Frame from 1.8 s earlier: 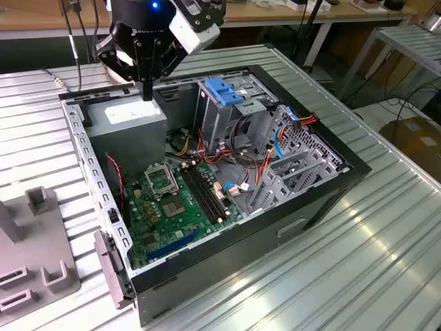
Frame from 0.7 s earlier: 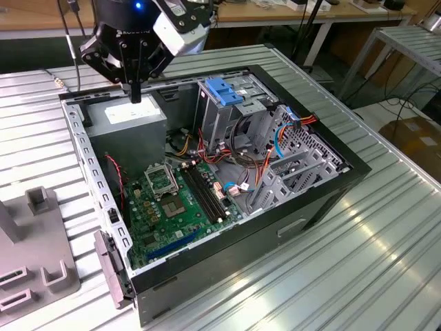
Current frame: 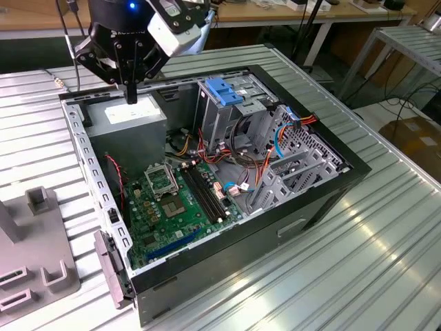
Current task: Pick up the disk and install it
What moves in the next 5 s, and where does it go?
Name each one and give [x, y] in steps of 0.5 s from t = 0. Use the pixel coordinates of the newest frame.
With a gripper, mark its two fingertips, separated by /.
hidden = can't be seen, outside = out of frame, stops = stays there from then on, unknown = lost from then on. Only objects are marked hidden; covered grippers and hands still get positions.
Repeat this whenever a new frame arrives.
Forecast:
gripper: [133, 102]/[133, 102] [130, 102]/[130, 102] [125, 103]/[124, 103] [121, 104]/[121, 104] [118, 105]/[118, 105] [114, 106]/[114, 106] [111, 106]/[111, 106] [109, 107]/[108, 107] [106, 107]/[106, 107] [103, 108]/[103, 108] [101, 109]/[100, 109]

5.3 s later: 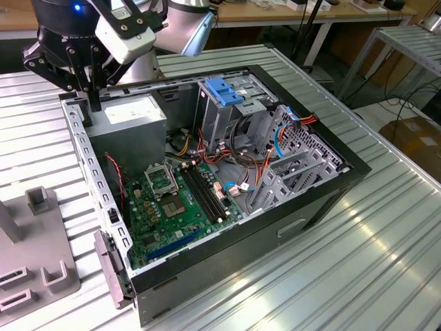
gripper: [99, 109]/[99, 109] [96, 110]/[96, 110] [93, 110]/[93, 110] [90, 111]/[90, 111] [87, 112]/[87, 112] [84, 112]/[83, 112] [80, 113]/[80, 113] [76, 114]/[76, 114] [70, 115]/[69, 115] [64, 116]/[64, 116] [61, 116]/[61, 116]

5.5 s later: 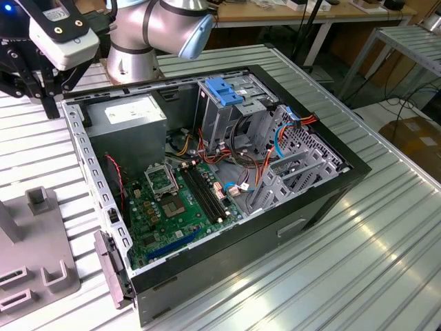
gripper: [57, 116]/[57, 116] [51, 117]/[51, 117] [45, 119]/[45, 119] [39, 120]/[39, 120] [33, 121]/[32, 121] [26, 123]/[26, 123] [20, 124]/[19, 124] [12, 126]/[12, 126] [5, 127]/[5, 127] outside outside

